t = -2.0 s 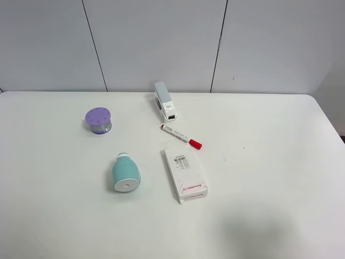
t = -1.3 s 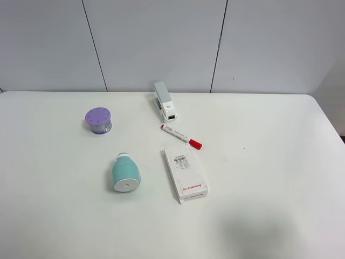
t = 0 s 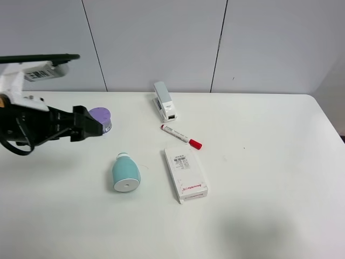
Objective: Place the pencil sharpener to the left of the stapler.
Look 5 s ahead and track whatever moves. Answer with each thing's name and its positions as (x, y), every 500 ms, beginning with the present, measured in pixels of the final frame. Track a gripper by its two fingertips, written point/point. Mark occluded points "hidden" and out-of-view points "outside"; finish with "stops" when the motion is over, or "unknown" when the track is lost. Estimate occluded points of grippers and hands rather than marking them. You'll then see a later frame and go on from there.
black robot gripper: (71, 128)/(102, 131) (86, 145)/(125, 147) (82, 162)/(125, 161) (92, 167)/(135, 166) (106, 164)/(147, 164) (103, 166)/(145, 166) (100, 171)/(142, 166) (102, 178)/(144, 173) (106, 182)/(146, 176) (109, 185)/(148, 180) (111, 184)/(146, 179)

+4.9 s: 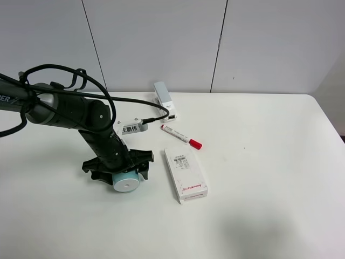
teal pencil sharpener: (126, 173) (126, 174) (126, 174) (132, 155) (131, 120) (129, 100) (129, 106) (128, 109) stops
black robot gripper: (111, 184)/(146, 179) (111, 184)/(144, 180) (112, 183)/(142, 181) (117, 162)/(148, 162) (116, 125)/(147, 127) (114, 102)/(143, 105) (116, 108)/(142, 112) (116, 110)/(141, 115) (119, 107)/(143, 115) (120, 107)/(143, 118) (120, 107)/(143, 118)

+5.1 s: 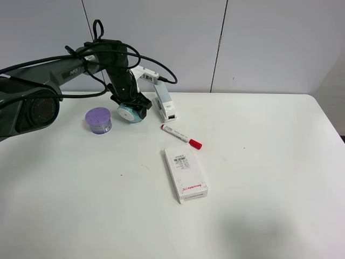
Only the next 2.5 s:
black robot gripper: (120, 107)/(143, 118) (119, 103)/(148, 116) (113, 70)/(144, 80) (47, 18)/(80, 28) outside outside

